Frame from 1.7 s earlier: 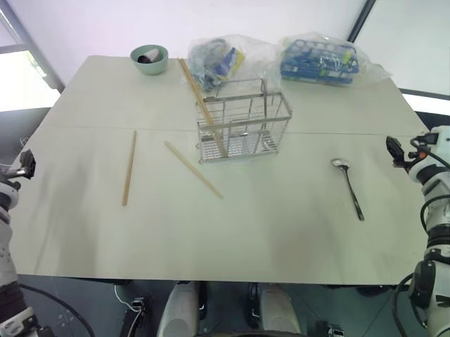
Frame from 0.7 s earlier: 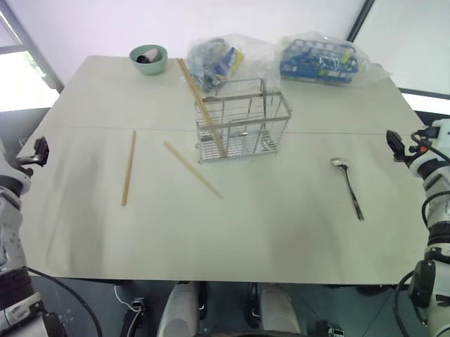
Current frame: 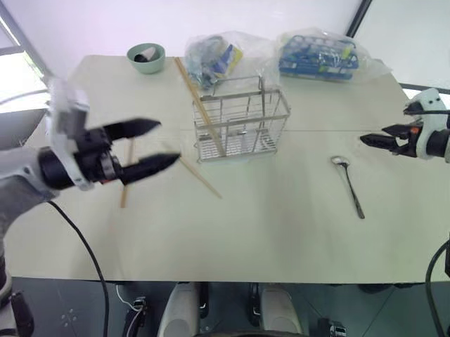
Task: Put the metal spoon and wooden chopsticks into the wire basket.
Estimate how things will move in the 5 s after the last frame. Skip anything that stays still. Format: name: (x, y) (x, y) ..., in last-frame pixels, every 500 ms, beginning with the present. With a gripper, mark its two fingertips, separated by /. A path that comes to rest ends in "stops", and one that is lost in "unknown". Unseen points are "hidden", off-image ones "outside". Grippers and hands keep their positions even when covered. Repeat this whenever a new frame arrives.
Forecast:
metal spoon: (349, 185) (349, 185) (349, 181) (349, 169) (313, 88) (282, 67) (269, 106) (268, 118) (270, 120) (271, 122) (272, 123)
wooden chopstick: (129, 168) (129, 168) (129, 168) (129, 168) (129, 168) (129, 168) (129, 168) (129, 168) (131, 168) (133, 167) (143, 129)
left gripper: (162, 124)/(181, 154) (186, 136)/(201, 172) (194, 135)/(208, 173) (192, 127)/(208, 164) (188, 108)/(207, 144) (182, 93)/(204, 129) (160, 75)/(188, 105) (110, 61)/(145, 67) (119, 91)/(145, 95) (127, 121)/(144, 124) (131, 138)/(144, 139)
right gripper: (381, 129)/(359, 138) (352, 160)/(343, 164) (340, 167)/(337, 169) (339, 154)/(336, 156) (313, 60)/(309, 61) (288, 25)/(282, 24) (306, 26)/(298, 24) (345, 11)/(336, 14) (325, 55)/(318, 66) (305, 98)/(300, 118) (295, 120)/(292, 145)

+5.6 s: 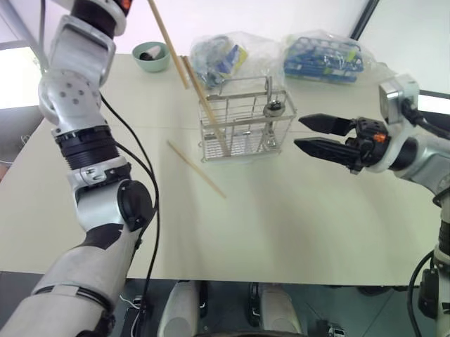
wooden chopstick: (165, 35) (200, 64) (231, 98) (232, 104) (232, 107) (235, 107) (236, 107) (236, 107) (236, 107) (234, 107) (230, 107)
wooden chopstick: (193, 170) (193, 170) (193, 170) (193, 170) (193, 170) (198, 170) (168, 137) (162, 76) (210, 86) (221, 95) (211, 103)
left gripper: outside outside (219, 42)/(239, 44) (165, 50)/(190, 52) (157, 109)/(178, 110) (171, 146)/(181, 147) (145, 106)/(150, 106) (132, 3)/(140, 3) (197, 2)/(211, 2) (189, 1)/(213, 13) (133, 31)/(158, 68)
right gripper: (298, 119)/(293, 142) (306, 117)/(300, 136) (314, 112)/(307, 128) (314, 110)/(307, 125) (310, 109)/(303, 125) (308, 113)/(301, 128) (310, 115)/(302, 130) (312, 117)/(304, 132) (317, 118)/(308, 133) stops

